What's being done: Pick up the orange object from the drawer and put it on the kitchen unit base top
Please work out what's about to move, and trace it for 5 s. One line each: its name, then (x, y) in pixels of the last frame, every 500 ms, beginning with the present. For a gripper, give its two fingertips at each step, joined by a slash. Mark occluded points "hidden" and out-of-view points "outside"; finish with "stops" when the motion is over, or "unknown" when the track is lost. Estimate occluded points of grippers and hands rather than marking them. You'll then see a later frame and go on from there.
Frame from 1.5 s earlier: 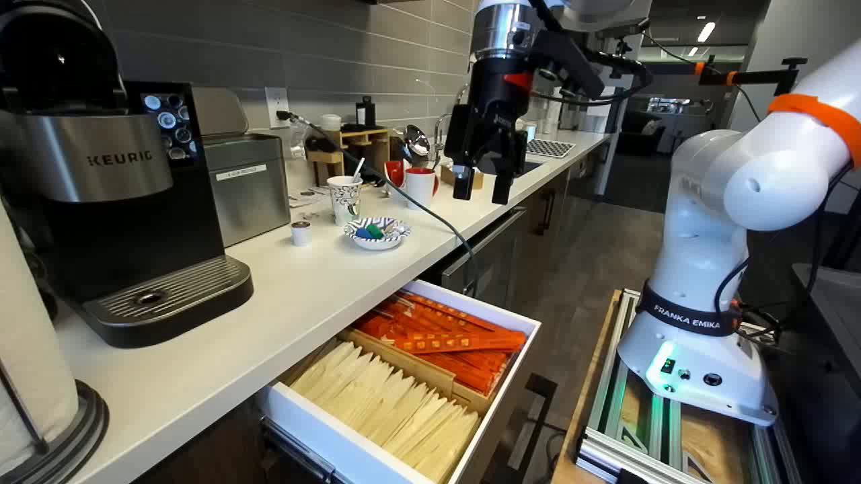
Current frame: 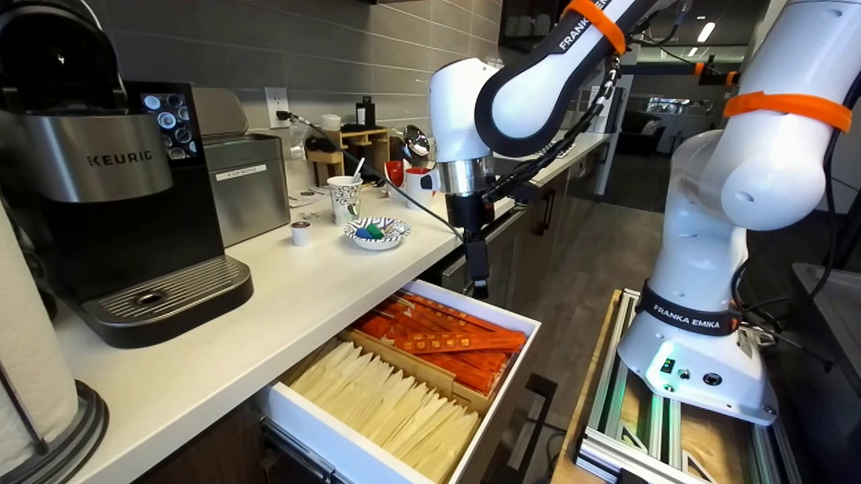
orange chopstick packet: (460, 342) (460, 342) (460, 342) (460, 342) (457, 348) (456, 344) (457, 332) (469, 311) (466, 293) (453, 241) (417, 198)
gripper: (477, 276)/(482, 297) (470, 277)/(481, 299) (436, 304)/(458, 329) (439, 337)/(455, 358) (439, 345)/(448, 358) (441, 350)/(443, 353) (439, 337)/(441, 341) (457, 317)/(459, 320) (449, 303)/(451, 306) (436, 249)/(438, 252) (399, 202)/(401, 205)

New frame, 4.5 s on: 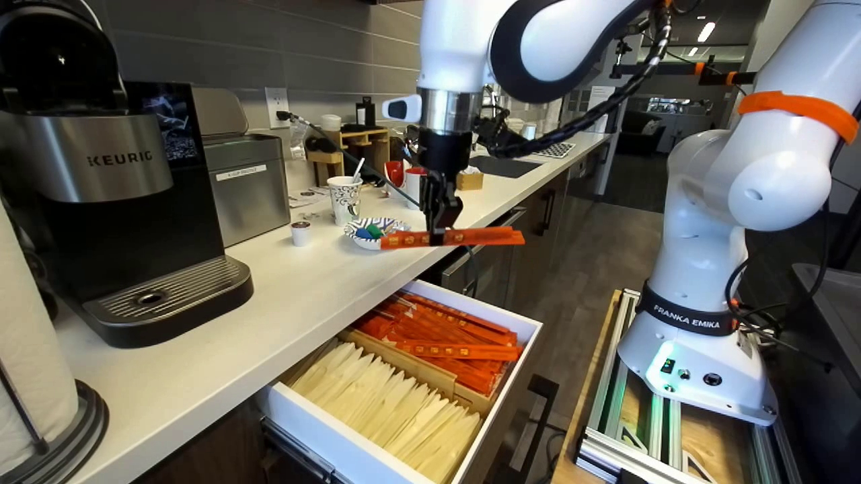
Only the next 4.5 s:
orange chopstick packet: (452, 238) (416, 198) (408, 196) (373, 209) (338, 221) (329, 228) (324, 236) (320, 254) (320, 271) (320, 273)
gripper: (434, 244)/(436, 246) (399, 203)/(400, 206) (391, 200)/(392, 203) (352, 188)/(352, 190) (315, 216)/(312, 218) (314, 226)/(311, 229) (307, 233)/(304, 236) (298, 240)/(295, 244) (300, 225)/(283, 246) (331, 177)/(318, 199)

